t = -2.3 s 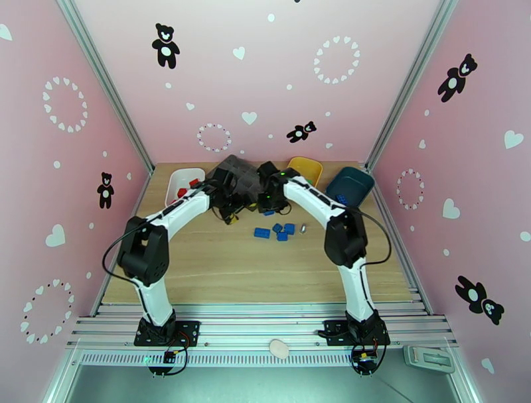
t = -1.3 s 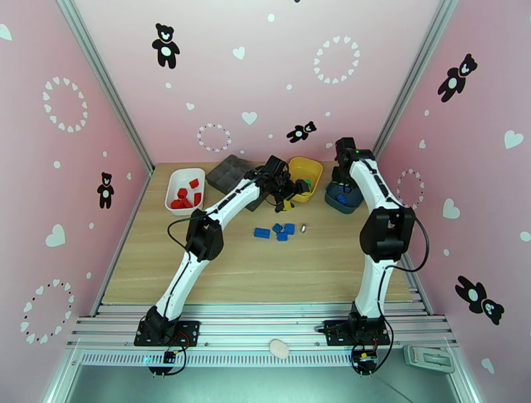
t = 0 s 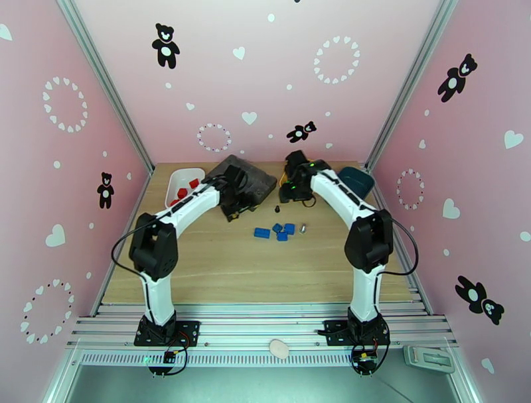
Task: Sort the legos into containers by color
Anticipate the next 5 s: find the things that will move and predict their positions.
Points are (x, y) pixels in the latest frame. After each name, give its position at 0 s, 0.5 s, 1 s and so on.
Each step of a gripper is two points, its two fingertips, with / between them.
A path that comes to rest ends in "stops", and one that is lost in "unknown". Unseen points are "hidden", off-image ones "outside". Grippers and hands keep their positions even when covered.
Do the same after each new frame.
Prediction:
long blue lego brick: (262, 233) (262, 233) (262, 234) (261, 238) (278, 227) (300, 213) (318, 204) (331, 203) (343, 202) (351, 201) (351, 201)
left gripper: (235, 219)/(254, 207) (210, 231)/(228, 215) (205, 235)/(223, 218) (204, 237)/(222, 220) (225, 229)/(244, 213) (252, 217)/(270, 203) (267, 210)/(285, 197) (264, 209)/(283, 197) (261, 209)/(281, 197) (254, 213)/(274, 201) (239, 224)/(259, 211)
right gripper: (284, 201)/(299, 200) (260, 222)/(275, 216) (253, 230)/(268, 223) (254, 239)/(266, 233) (272, 228)/(283, 224) (294, 213)/(305, 212) (308, 203)/(320, 203) (310, 199)/(323, 200) (312, 196)/(327, 197) (306, 200)/(321, 201) (287, 214)/(303, 215)

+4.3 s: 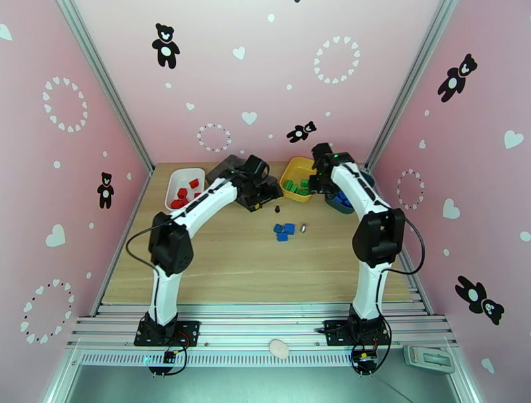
square blue lego brick: (290, 229) (290, 229) (290, 229) (290, 229) (290, 229) (289, 229) (290, 223) (320, 204) (332, 198) (336, 197) hidden
left gripper: (260, 208)/(280, 197) (245, 219)/(265, 207) (233, 228)/(253, 215) (232, 229)/(252, 216) (231, 229)/(251, 216) (231, 229)/(251, 216) (246, 221)/(266, 208) (275, 212)/(294, 199) (284, 214)/(303, 201) (273, 218)/(292, 205) (240, 221)/(260, 208)
right gripper: (314, 194)/(329, 195) (294, 208)/(310, 209) (279, 221)/(295, 221) (280, 228)/(298, 229) (282, 229)/(297, 230) (283, 228)/(295, 230) (284, 223)/(296, 224) (314, 203)/(325, 204) (326, 195)/(339, 196) (318, 196)/(332, 197) (286, 206)/(301, 206)

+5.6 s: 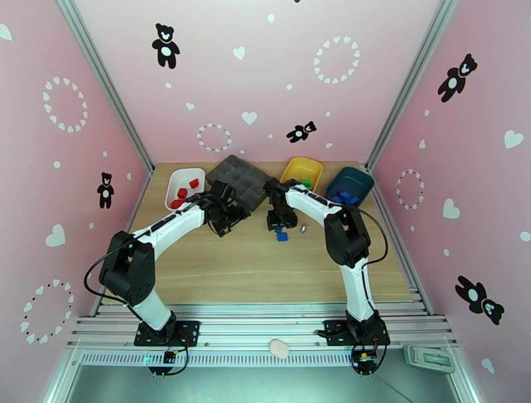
small blue lego brick: (278, 228) (278, 228) (277, 228) (282, 224) (317, 205) (342, 190) (342, 192) hidden (345, 191) stops
square blue lego brick: (282, 236) (281, 236) (280, 236) (279, 236) (279, 236) (279, 236) (279, 236) (279, 236) (279, 236) (280, 236) (290, 229)
left gripper: (227, 232)/(247, 217) (227, 232)/(247, 217) (227, 232)/(247, 217) (236, 229)/(256, 214) (278, 213)/(297, 200) (306, 214)/(323, 199) (295, 213)/(313, 199) (256, 213)/(275, 199) (233, 231)/(252, 216) (232, 233)/(251, 218) (246, 227)/(265, 212)
right gripper: (272, 229)/(287, 227) (272, 232)/(285, 230) (271, 230)/(283, 228) (277, 224)/(287, 223) (312, 205)/(322, 205) (336, 188)/(348, 190) (327, 190)/(341, 191) (290, 206)/(305, 205) (272, 229)/(287, 224) (273, 238)/(287, 233) (284, 230)/(295, 226)

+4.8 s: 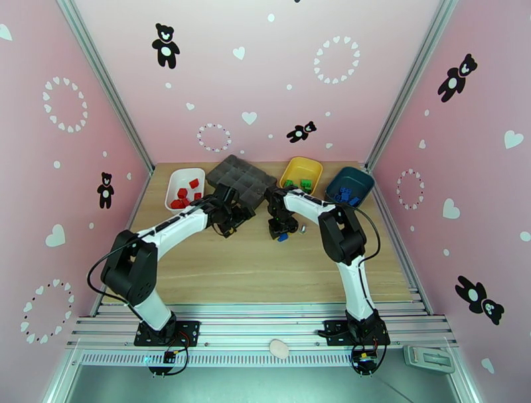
square blue lego brick: (282, 236) (301, 218) (322, 198) (337, 187) hidden hidden hidden (338, 189) stops
left gripper: (233, 232)/(252, 217) (266, 218)/(284, 204) (294, 209)/(311, 195) (299, 211)/(317, 195) (261, 207)/(281, 195) (195, 206)/(221, 190) (131, 220)/(165, 196) (150, 234)/(174, 225) (153, 229)/(179, 220) (156, 224)/(184, 216) (158, 221)/(187, 213)
right gripper: (276, 238)/(287, 233) (295, 218)/(307, 216) (317, 196)/(329, 197) (330, 183)/(344, 185) (312, 193)/(327, 193) (299, 202)/(316, 201) (313, 206)/(331, 206) (331, 215)/(350, 215) (328, 218)/(347, 218) (326, 221)/(344, 221) (324, 223)/(343, 223)

